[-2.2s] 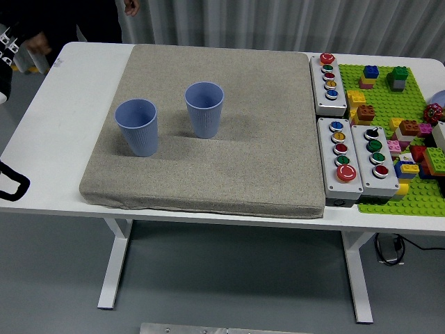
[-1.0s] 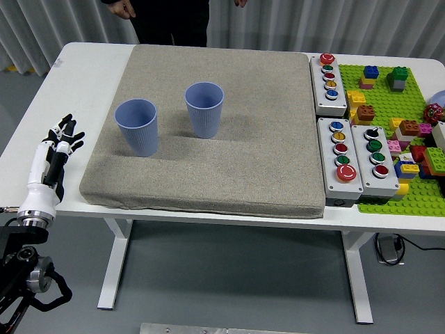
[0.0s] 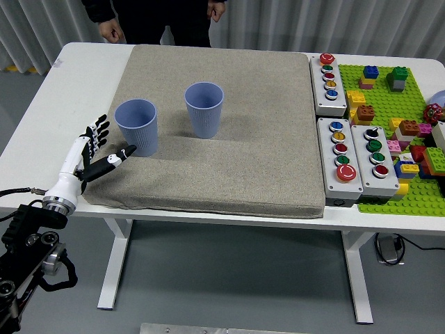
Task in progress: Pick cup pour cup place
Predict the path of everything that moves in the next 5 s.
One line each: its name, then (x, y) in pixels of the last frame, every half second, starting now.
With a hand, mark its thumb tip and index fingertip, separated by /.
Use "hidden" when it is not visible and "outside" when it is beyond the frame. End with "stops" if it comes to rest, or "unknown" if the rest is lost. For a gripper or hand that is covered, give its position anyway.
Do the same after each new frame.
blue ribbed cup: (138, 127) (138, 127) (138, 127) (138, 127) (139, 127) (138, 127) (138, 127) (139, 131) (143, 121) (151, 103) (159, 82)
left robot hand: (135, 147)/(105, 115) (147, 144)/(116, 115) (151, 142)/(120, 115) (154, 139)/(123, 114) (158, 135)/(126, 112) (160, 133)/(126, 110) (159, 134)/(128, 112) (159, 137)/(129, 116) (163, 129)/(132, 105) (170, 115)/(140, 85) (174, 101)/(151, 61)
human hand on the left: (122, 38)/(115, 42) (135, 26)/(130, 29) (138, 23)/(133, 26) outside outside outside outside outside outside outside outside
human hand on the right: (209, 17)/(215, 21) (228, 25)/(233, 31) (229, 22)/(234, 26) outside outside outside outside outside outside outside outside

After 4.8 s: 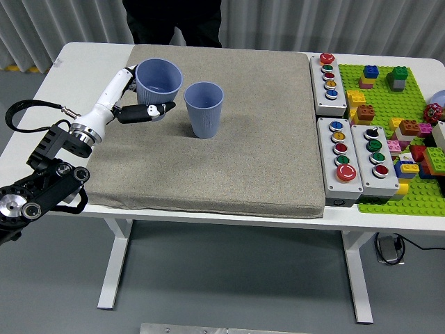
blue ribbed cup: (157, 88) (161, 72) (168, 68) (170, 66) (174, 68) stops
left robot hand: (175, 104)/(148, 68) (174, 95)/(154, 52) (180, 93)/(166, 47) (180, 91)/(171, 46) (184, 91)/(178, 46) (184, 89)/(183, 46) (181, 91)/(182, 48) (180, 89)/(183, 47) (180, 87)/(186, 47) stops

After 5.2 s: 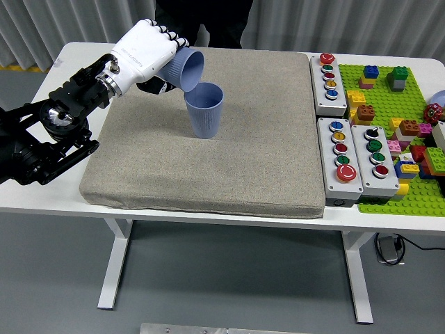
blue ribbed cup: (176, 68) (168, 57) (145, 41) (120, 67) (123, 89) (128, 112) (130, 123) (131, 127) stops
left robot hand: (179, 84)/(188, 45) (177, 80)/(174, 35) (165, 56)/(133, 21) (143, 70)/(106, 56) (146, 94)/(109, 79) (150, 116)/(115, 103) (152, 127)/(118, 114) (153, 131)/(118, 117) (155, 133)/(120, 118) (158, 136)/(117, 118) (150, 142)/(108, 115)

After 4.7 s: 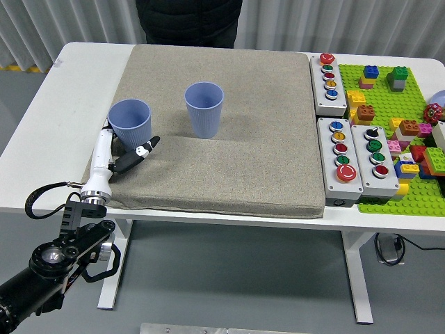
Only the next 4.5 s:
left robot hand: (159, 138)/(115, 118) (144, 144)/(103, 114) (116, 145)/(73, 110) (41, 104)/(23, 70) outside outside outside outside outside outside
human hand on the left: outside outside (153, 18)/(152, 22) (155, 19)/(153, 25) (137, 15)/(136, 21) (119, 9)/(117, 15) outside outside outside outside
human hand on the right: outside outside outside (310, 30)/(318, 32) (316, 19)/(325, 25) (323, 9)/(332, 17) outside outside outside outside

